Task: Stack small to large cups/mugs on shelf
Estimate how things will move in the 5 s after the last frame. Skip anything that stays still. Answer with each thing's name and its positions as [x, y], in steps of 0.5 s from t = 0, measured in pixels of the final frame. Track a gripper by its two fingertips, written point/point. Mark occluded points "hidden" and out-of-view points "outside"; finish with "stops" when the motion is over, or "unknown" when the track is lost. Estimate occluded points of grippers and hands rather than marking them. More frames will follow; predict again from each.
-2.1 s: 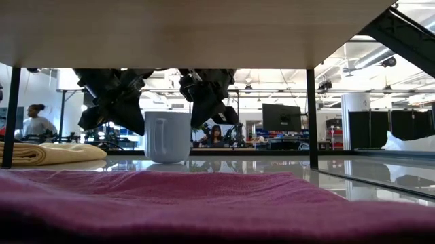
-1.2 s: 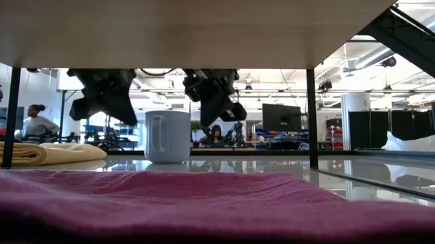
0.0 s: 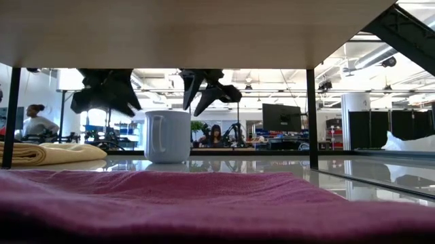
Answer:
left gripper: [140, 110]/[133, 117] [153, 102]/[145, 106] [157, 114]/[150, 116] [151, 128]/[144, 132] outside outside outside outside outside outside outside
right gripper: [184, 110]/[194, 116] [218, 100]/[228, 105] [236, 72]/[247, 78] outside outside outside [281, 75]/[291, 82] [281, 75]/[291, 82] [283, 77]/[292, 84] [285, 80]/[294, 86] [287, 83]/[296, 88]

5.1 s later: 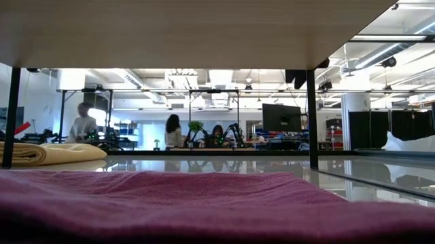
left gripper: outside outside outside outside outside outside [112, 37]/[112, 56] [102, 49]/[102, 66] [105, 52]/[107, 68] [107, 56]/[111, 69] [110, 62]/[116, 73]
right gripper: [287, 83]/[296, 89] [287, 83]/[296, 89] outside outside outside outside [319, 24]/[313, 45] [324, 38]/[315, 57] [329, 43]/[322, 61] [335, 49]/[328, 66] [336, 58]/[331, 75]

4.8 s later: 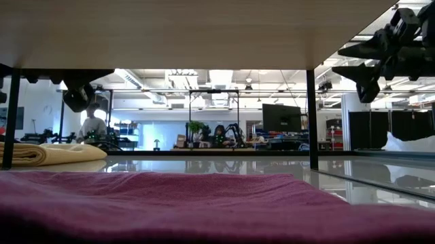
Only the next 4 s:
left gripper: [109, 58]/[114, 70] [113, 69]/[117, 77] [115, 75]/[117, 82] stops
right gripper: [338, 52]/[332, 68] [336, 59]/[331, 76] stops

